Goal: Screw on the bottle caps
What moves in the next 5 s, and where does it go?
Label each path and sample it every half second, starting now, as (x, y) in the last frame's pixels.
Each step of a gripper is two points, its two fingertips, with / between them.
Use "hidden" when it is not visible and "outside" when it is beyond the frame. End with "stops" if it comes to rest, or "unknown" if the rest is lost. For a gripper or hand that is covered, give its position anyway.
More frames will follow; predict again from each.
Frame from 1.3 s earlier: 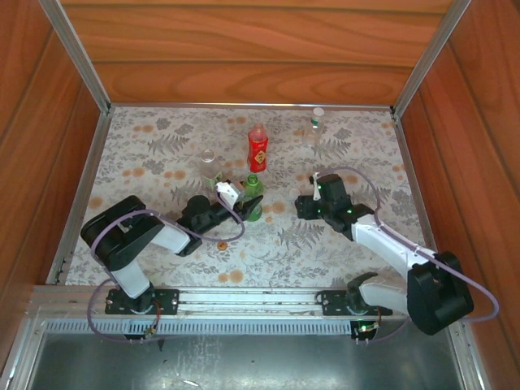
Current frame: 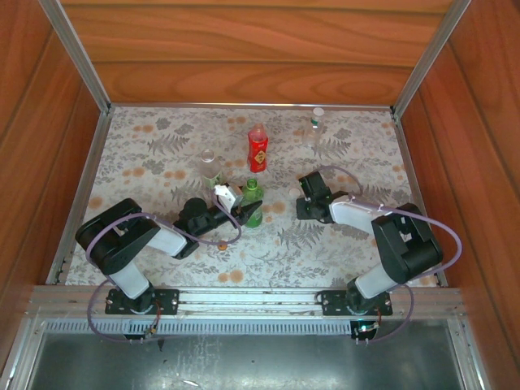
robot's right gripper: (302, 209)/(310, 208) (298, 200)/(306, 200) (276, 181)/(285, 178) (253, 182)/(262, 178) (250, 185)/(258, 181) (248, 185)/(256, 180) (248, 186)/(256, 181) (248, 187)/(257, 182) (249, 193)/(263, 186) (251, 189)/(268, 179) (255, 182)/(262, 178)

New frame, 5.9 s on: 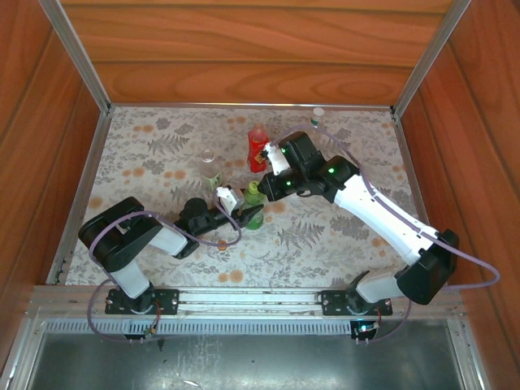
green plastic bottle: (253, 206) (253, 206) (254, 207) (254, 207) (255, 210) (251, 210) (246, 210) stops
lime green bottle cap: (253, 186) (253, 187) (254, 187) (254, 187) (256, 190) hidden hidden hidden (258, 199) hidden hidden
robot's left gripper: (254, 191)/(263, 205) (255, 191)/(263, 206) (255, 191)/(263, 206) (255, 191)/(263, 206) (256, 194)/(264, 209) (255, 193)/(263, 209) (252, 198)/(258, 215) stops
robot's right gripper: (258, 190)/(260, 189) (257, 182)/(263, 180) (257, 188)/(260, 187) (254, 182)/(260, 181) (259, 190)/(260, 189) (262, 197)/(272, 188) (263, 215)/(264, 197) (260, 213)/(260, 198) (257, 206)/(261, 198) (259, 209)/(272, 200) (263, 216)/(264, 198)

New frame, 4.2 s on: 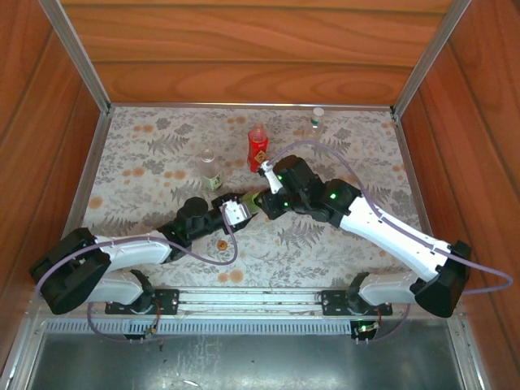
green plastic bottle: (245, 205) (244, 208) (243, 211) (242, 210) (243, 206) (242, 210) stops
lime green bottle cap: (258, 199) hidden hidden hidden (256, 203) hidden hidden hidden (257, 210) stops
robot's left gripper: (250, 195)/(257, 212) (250, 196)/(256, 213) (251, 200)/(255, 218) (249, 199)/(254, 217) (245, 196)/(251, 213) (249, 203)/(253, 221) stops
robot's right gripper: (255, 202)/(262, 198) (264, 216)/(273, 198) (261, 215)/(261, 202) (259, 213)/(260, 203) (253, 205)/(261, 203) (264, 216)/(270, 194) (261, 220)/(258, 203) (261, 219)/(258, 208) (256, 215)/(261, 207) (258, 217)/(269, 206) (258, 221)/(258, 202)

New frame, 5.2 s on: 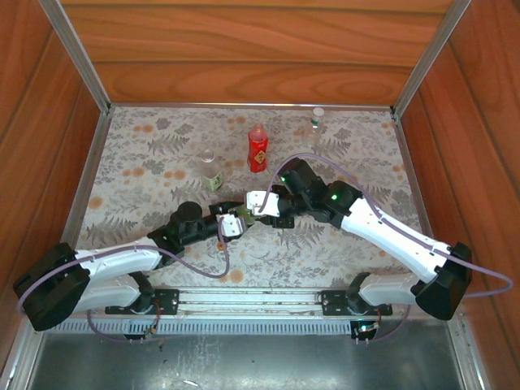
robot's right gripper: (257, 220)/(256, 206) (256, 219)/(256, 208) (257, 222)/(257, 206) (259, 223)/(258, 207) (258, 220)/(258, 209) (252, 211)/(259, 207) (262, 221)/(265, 201) (260, 221)/(259, 207) (259, 219)/(259, 209) (253, 209)/(259, 205) (259, 218)/(263, 199)

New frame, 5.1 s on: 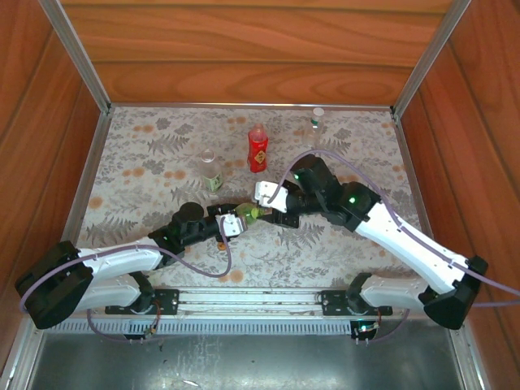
green plastic bottle: (243, 215) (243, 214) (244, 210) (246, 203) (251, 198) (262, 185) (288, 137) (284, 129) (281, 123) stops
lime green bottle cap: (256, 213) (255, 211) (256, 206) (257, 195) (264, 187) (271, 181) hidden hidden hidden hidden (284, 97)
robot's left gripper: (246, 205)/(250, 221) (246, 205)/(250, 221) (243, 204)/(248, 219) (246, 197)/(252, 212) (250, 194)/(257, 209) (241, 187)/(258, 215) (230, 184)/(251, 208) (224, 187)/(246, 210) stops
robot's right gripper: (259, 218)/(261, 199) (259, 217)/(259, 208) (255, 210)/(261, 206) (254, 200)/(267, 189) (249, 190)/(255, 185) (270, 172)/(279, 167) (286, 120)/(294, 117) (276, 101)/(283, 99) (271, 102)/(292, 95) (262, 128)/(284, 117) (250, 133)/(266, 126)

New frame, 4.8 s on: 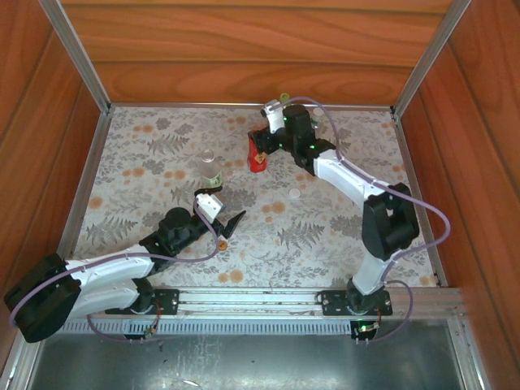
red-labelled bottle: (258, 149) (258, 155) (258, 162) (258, 169) (259, 173) (260, 177) (262, 181) (251, 183) (235, 182) (229, 180) (229, 180)
robot's left gripper: (222, 188)/(244, 210) (222, 187)/(244, 210) (222, 188)/(244, 210) (236, 175)/(258, 197) (246, 159)/(265, 179) (257, 159)/(272, 177) (260, 162)/(271, 176) (246, 167)/(258, 180) (228, 164)/(241, 176) (220, 161)/(235, 172) (219, 161)/(234, 172)
robot's right gripper: (250, 134)/(269, 124) (252, 131)/(263, 126) (254, 131)/(260, 127) (255, 146)/(262, 142) (258, 156)/(265, 152) (257, 157)/(264, 153) (256, 159)/(266, 152) (258, 177)/(281, 159) (243, 242)/(253, 217) (230, 255)/(231, 237) (222, 252)/(223, 239)

